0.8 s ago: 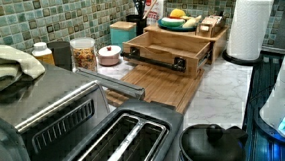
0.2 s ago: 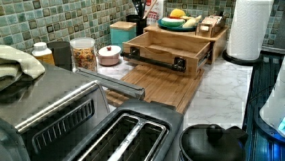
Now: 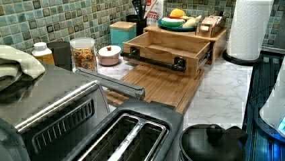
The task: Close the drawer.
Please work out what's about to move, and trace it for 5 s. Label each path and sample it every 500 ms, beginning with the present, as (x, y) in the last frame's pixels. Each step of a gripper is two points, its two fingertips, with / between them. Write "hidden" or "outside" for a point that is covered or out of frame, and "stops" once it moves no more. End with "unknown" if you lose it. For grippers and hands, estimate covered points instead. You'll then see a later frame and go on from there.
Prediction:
wooden drawer with black handle: (167, 53) (167, 53) (167, 53) (167, 53) (167, 53) (168, 53) (169, 51) (173, 49) (180, 44) (184, 40) (184, 40)
black robot gripper: outside (133, 30)/(135, 30) (135, 39)/(138, 39) (139, 56)/(142, 56) (143, 68)/(146, 68) (145, 69)/(148, 69) (149, 68)/(152, 68) (154, 64)/(157, 64) (164, 57)/(166, 57) (169, 52)/(171, 52) (170, 52)/(172, 52)

